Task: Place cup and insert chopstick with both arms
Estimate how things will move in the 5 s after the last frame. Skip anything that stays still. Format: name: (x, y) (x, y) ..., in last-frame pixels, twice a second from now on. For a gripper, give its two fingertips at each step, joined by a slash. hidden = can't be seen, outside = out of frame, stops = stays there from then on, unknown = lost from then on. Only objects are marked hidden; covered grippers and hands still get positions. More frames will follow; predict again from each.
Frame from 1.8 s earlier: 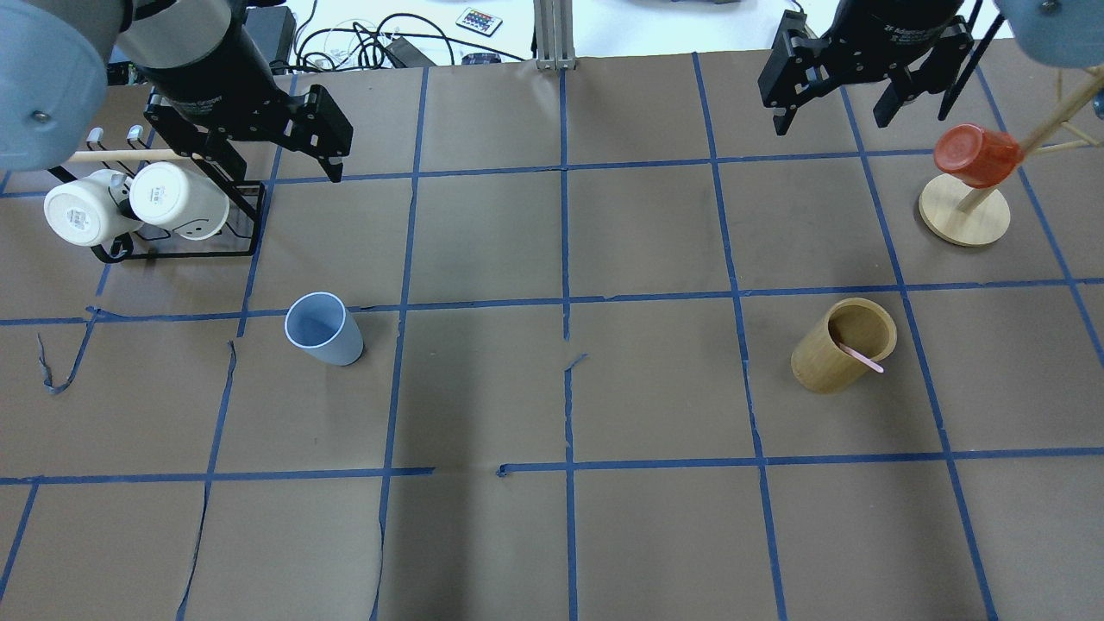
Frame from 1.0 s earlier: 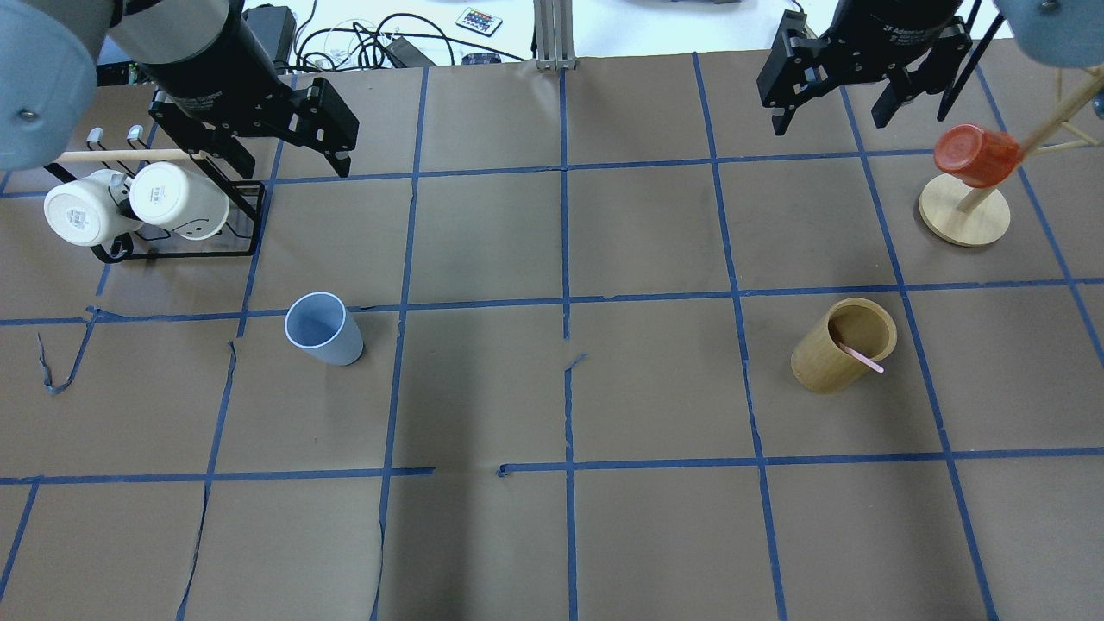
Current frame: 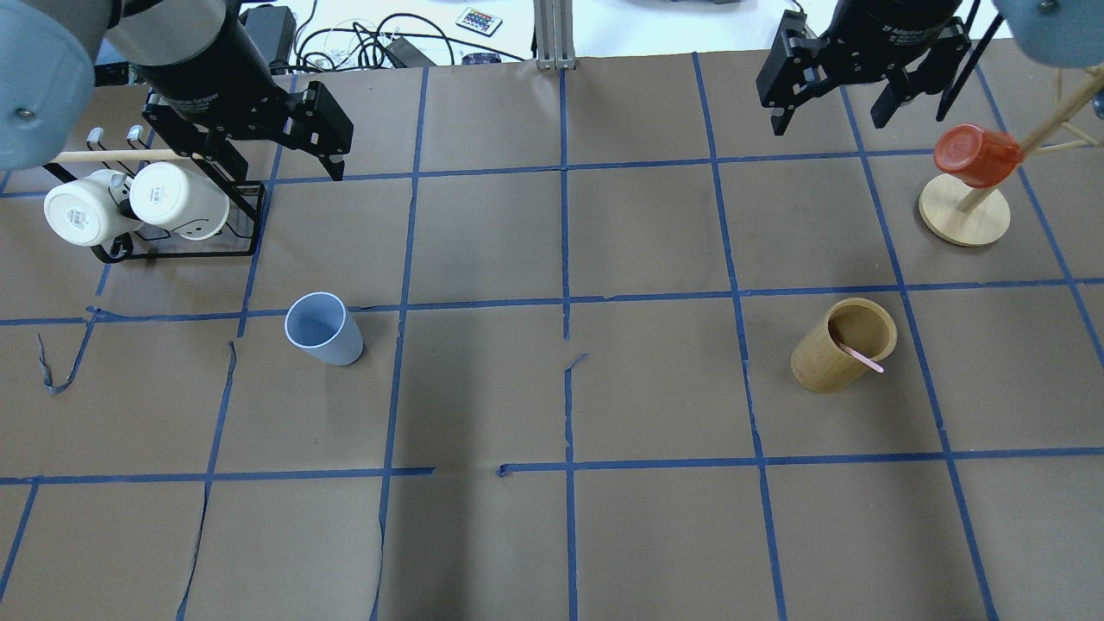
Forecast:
light blue cup: (324, 330) (324, 330) (324, 330) (324, 330) (324, 330) (325, 329) (371, 315) (447, 304) (537, 296) (569, 288) (574, 285)
robot's left gripper: (248, 175)/(337, 173) (247, 179)/(335, 177) (225, 215)/(304, 218) (247, 292)/(310, 301) (261, 315)/(319, 324) (280, 333)/(317, 337) (318, 332)/(321, 331) (417, 308)/(421, 307) (511, 304)/(515, 303) (544, 297)/(548, 295) (545, 294)/(549, 293)

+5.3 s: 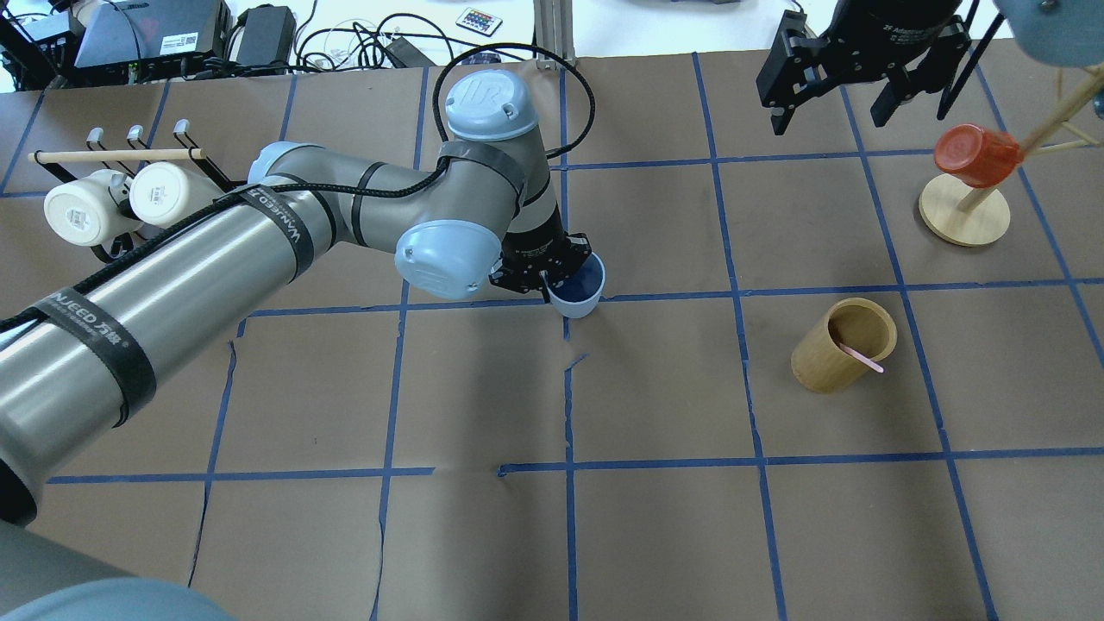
pink chopstick: (857, 355) (857, 355) (857, 355) (857, 355) (857, 355) (857, 355) (857, 355) hidden (857, 335) (856, 316) (854, 290)
robot's left gripper: (543, 294)/(547, 293) (542, 294)/(547, 293) (508, 273)/(557, 257) (389, 183)/(460, 171) (287, 179)/(369, 183) (272, 179)/(355, 187) stops
robot's right gripper: (780, 126)/(872, 118) (781, 126)/(873, 118) (781, 128)/(873, 120) (806, 189)/(898, 177) (825, 296)/(916, 282) (828, 356)/(915, 343) (843, 369)/(899, 361) (882, 364)/(887, 363) (884, 353)/(889, 352) (926, 301)/(932, 300) (940, 274)/(947, 273)

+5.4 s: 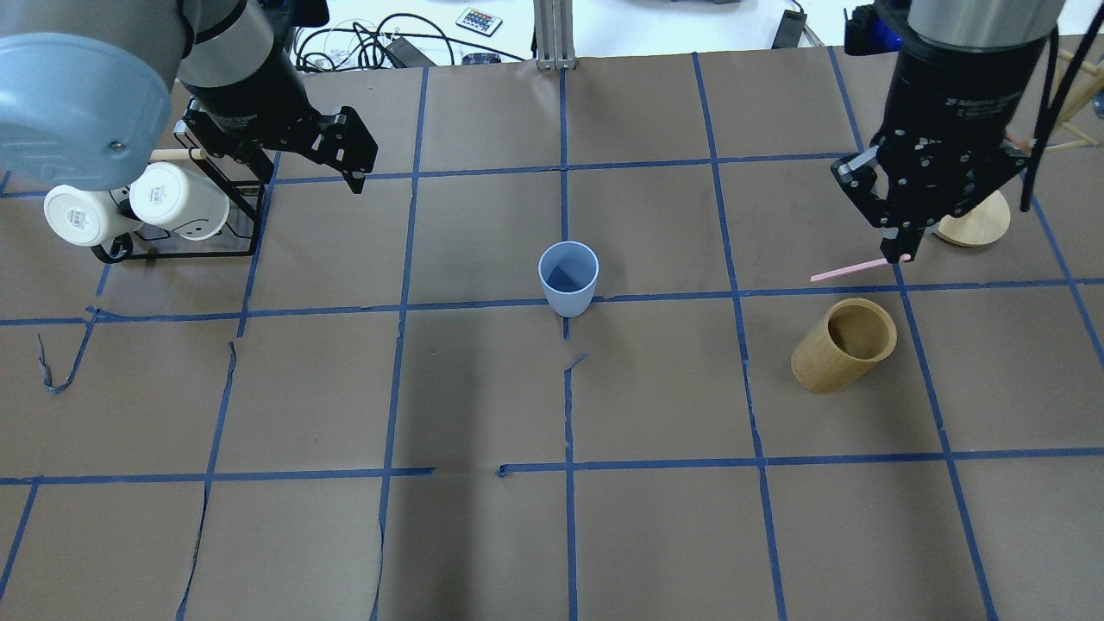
pink chopstick: (852, 269) (757, 244) (661, 218) (586, 208) (577, 251) (583, 284) stops
robot's right gripper: (874, 240)/(881, 240) (794, 160)/(799, 161) (668, 143)/(673, 145) (591, 177)/(596, 180) (586, 218)/(591, 220) (578, 217)/(611, 231) (581, 193)/(663, 219) (679, 178)/(776, 177) (695, 135)/(786, 120) (704, 109)/(796, 96) (722, 95)/(815, 92)

